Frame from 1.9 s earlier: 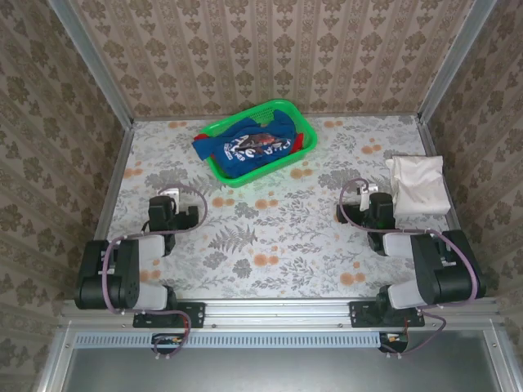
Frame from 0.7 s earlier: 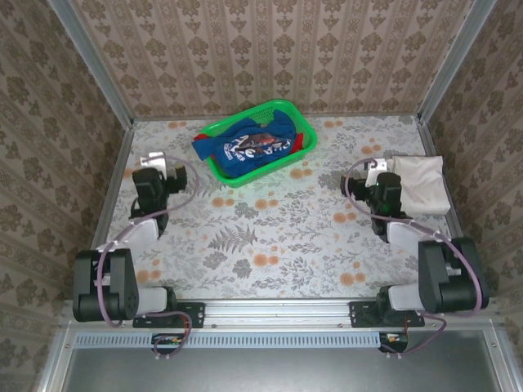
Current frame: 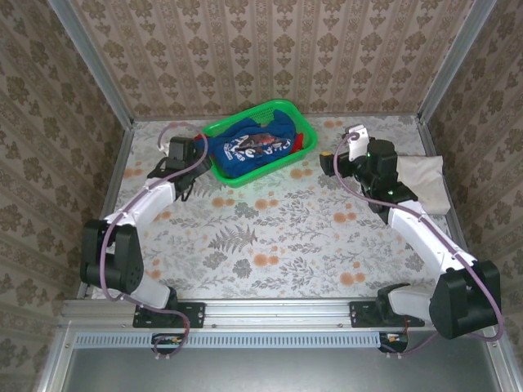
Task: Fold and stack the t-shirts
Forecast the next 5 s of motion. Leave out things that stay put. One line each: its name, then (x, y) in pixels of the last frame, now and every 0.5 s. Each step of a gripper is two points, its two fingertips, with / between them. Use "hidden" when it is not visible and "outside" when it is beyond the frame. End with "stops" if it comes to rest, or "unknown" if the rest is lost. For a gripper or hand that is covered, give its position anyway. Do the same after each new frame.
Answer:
green plastic basket: (257, 142) (257, 142) (259, 141) (278, 139) (297, 137) (315, 135) (317, 135) (325, 133) (354, 129) (377, 125) (382, 122)
blue panda-print t-shirt: (251, 145) (251, 145) (253, 144) (271, 141) (289, 138) (307, 136) (308, 136) (317, 133) (346, 128) (368, 124) (375, 122)
red garment: (253, 146) (253, 146) (254, 145) (272, 143) (291, 140) (309, 138) (310, 138) (318, 136) (348, 132) (370, 128) (375, 126)
robot's left gripper: (182, 171)/(201, 159) (201, 174)/(213, 165) (212, 166)/(215, 164) (240, 153)/(243, 152) (257, 154)/(274, 146) (224, 160)/(251, 165) (217, 172)/(241, 187) (224, 180)/(247, 197) (233, 184)/(256, 200) (245, 181)/(266, 198) (243, 175)/(265, 193)
robot's right gripper: (325, 152)/(355, 141) (325, 152)/(355, 141) (325, 153)/(355, 143) (330, 152)/(360, 144) (338, 133)/(369, 135) (286, 143)/(311, 142) (260, 154)/(274, 151) (272, 158)/(276, 156) (303, 145)/(308, 144) (323, 138)/(326, 137) (329, 138)/(343, 134)

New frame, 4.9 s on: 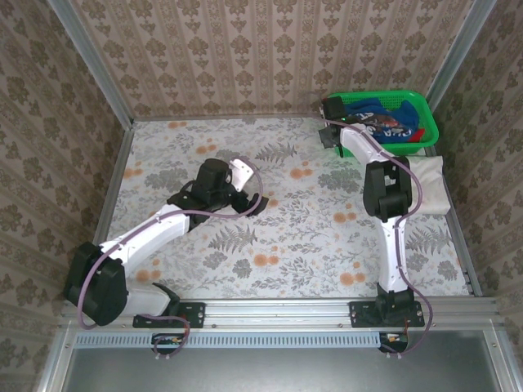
blue panda-print t-shirt: (375, 122) (373, 122) (371, 121) (356, 115) (303, 114) (272, 127) (245, 141) (238, 166) (245, 180) stops
robot's left gripper: (244, 179)/(265, 197) (242, 164)/(267, 181) (245, 160)/(269, 178) (245, 153)/(270, 170) (208, 136)/(237, 147) (190, 155)/(219, 160) (169, 172)/(198, 169) (157, 185)/(184, 176) (184, 213)/(206, 197) (208, 203)/(220, 189) (211, 198)/(211, 198)
robot's right gripper: (330, 139)/(340, 136) (349, 110)/(374, 111) (359, 123)/(359, 123) (365, 77)/(365, 77) (317, 49)/(318, 49) (275, 78)/(275, 78) (248, 90)/(248, 90) (260, 112)/(269, 118) (295, 142)/(316, 153) (295, 151)/(316, 160) (286, 138)/(307, 141)

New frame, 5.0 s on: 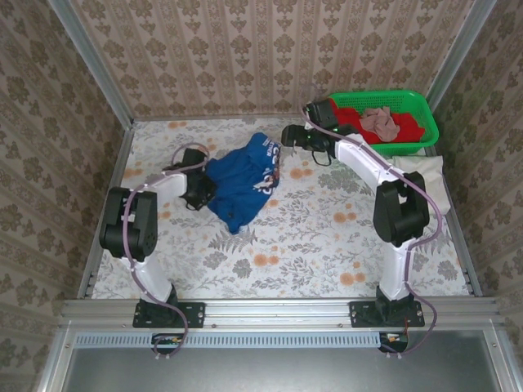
blue panda-print t-shirt: (242, 181) (221, 178) (221, 178) (215, 183) (225, 172) (243, 171) (245, 180) (246, 181) (248, 179) stops
robot's left gripper: (210, 198)/(210, 198) (182, 185)/(198, 170) (183, 234)/(194, 217) (186, 236)/(187, 232) (184, 210)/(184, 210) (150, 172)/(150, 172) (160, 180)/(160, 180) (167, 166)/(179, 152) (179, 222)/(200, 201) (206, 235)/(214, 222) (209, 232)/(215, 223)
robot's right gripper: (286, 138)/(307, 141) (274, 145)/(293, 146) (272, 155)/(291, 155) (245, 170)/(261, 159) (254, 155)/(254, 155) (284, 108)/(284, 108) (293, 131)/(293, 131) (284, 128)/(300, 127) (304, 164)/(325, 164) (309, 182)/(330, 182) (307, 184)/(328, 184)

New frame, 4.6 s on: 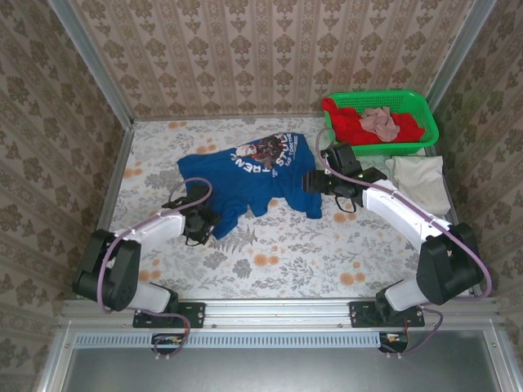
robot's left gripper: (207, 235)/(215, 223) (209, 232)/(215, 224) (209, 231)/(209, 231) (211, 221)/(211, 221) (203, 208)/(203, 208) (195, 211)/(195, 211) (187, 214)/(187, 214) (185, 214)/(185, 214) (181, 216)/(181, 216) (180, 220)/(180, 220) (180, 227)/(180, 227)
robot's right gripper: (308, 182)/(330, 182) (307, 184)/(328, 184) (327, 202)/(342, 204) (315, 217)/(325, 216) (336, 191)/(336, 191) (307, 204)/(322, 191) (330, 194)/(343, 198) (313, 226)/(323, 227) (335, 216)/(335, 216) (342, 200)/(358, 204) (340, 189)/(358, 207)

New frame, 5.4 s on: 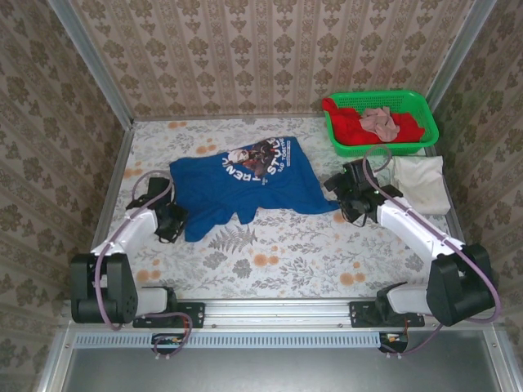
blue panda-print t-shirt: (244, 183) (244, 183) (244, 183) (244, 183) (244, 178) (251, 174) (260, 171) (237, 128) (221, 106) (239, 161) (236, 192)
robot's left gripper: (182, 227)/(182, 227) (185, 214)/(185, 214) (184, 218)/(184, 218) (181, 220)/(181, 220) (170, 206)/(170, 206) (123, 148)/(123, 148) (113, 113)/(113, 113) (131, 76)/(131, 76) (96, 45)/(96, 45) (157, 209)/(157, 209) (168, 252)/(168, 252)
robot's right gripper: (330, 187)/(344, 208) (326, 191)/(335, 213) (342, 196)/(348, 208) (340, 207)/(340, 207) (347, 168)/(347, 168) (384, 104)/(384, 104) (385, 71)/(385, 71) (331, 53)/(331, 53) (348, 17)/(348, 17) (338, 190)/(338, 190) (348, 210)/(348, 210)

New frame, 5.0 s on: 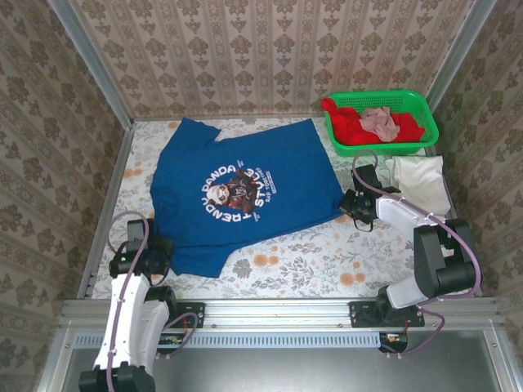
robot's left gripper: (168, 251)/(168, 251) (169, 269)/(171, 259) (156, 234)/(169, 207) (167, 206)/(182, 184) (167, 196)/(182, 175) (165, 188)/(181, 167) (148, 233)/(167, 210) (165, 264)/(171, 255) (178, 264)/(178, 264) (180, 276)/(181, 272) (162, 263)/(170, 248)
robot's right gripper: (348, 210)/(348, 210) (351, 216)/(360, 222) (329, 170)/(351, 177) (306, 163)/(321, 167) (311, 177)/(326, 181) (312, 174)/(332, 179) (322, 180)/(344, 184) (322, 210)/(343, 213) (318, 210)/(339, 212) (317, 205)/(338, 208) (314, 198)/(336, 200)

